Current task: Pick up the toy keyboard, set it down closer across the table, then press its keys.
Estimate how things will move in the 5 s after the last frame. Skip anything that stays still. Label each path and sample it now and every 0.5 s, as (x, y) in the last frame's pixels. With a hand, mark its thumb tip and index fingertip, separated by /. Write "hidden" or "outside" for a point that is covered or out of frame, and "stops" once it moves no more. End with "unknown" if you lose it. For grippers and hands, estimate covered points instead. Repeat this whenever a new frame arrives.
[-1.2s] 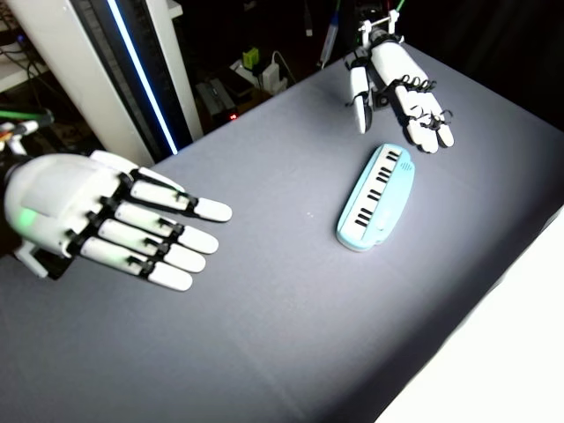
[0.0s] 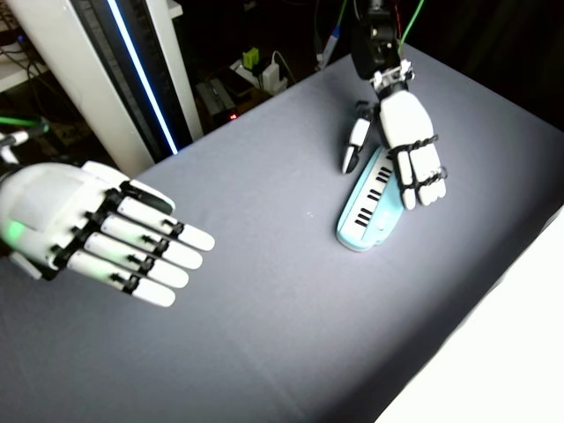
light blue toy keyboard: (376, 197) (377, 197) (377, 197) (349, 195) (283, 221) (262, 246) (260, 250) stops
left robot hand: (172, 209)/(212, 244) (169, 213)/(209, 252) (169, 213)/(208, 252) (169, 209)/(208, 246) (170, 189)/(208, 227) (172, 177)/(212, 212) (177, 167)/(222, 191) (199, 177)/(245, 209) (219, 190)/(265, 230) (216, 194)/(261, 227) (209, 195)/(247, 235)
right robot hand: (346, 172)/(410, 207) (346, 180)/(408, 217) (351, 183)/(410, 217) (328, 176)/(378, 214) (277, 194)/(305, 246) (243, 209)/(261, 274) (296, 175)/(336, 223) (338, 147)/(395, 171) (364, 128)/(433, 134) (363, 127)/(431, 133) (365, 125)/(434, 129)

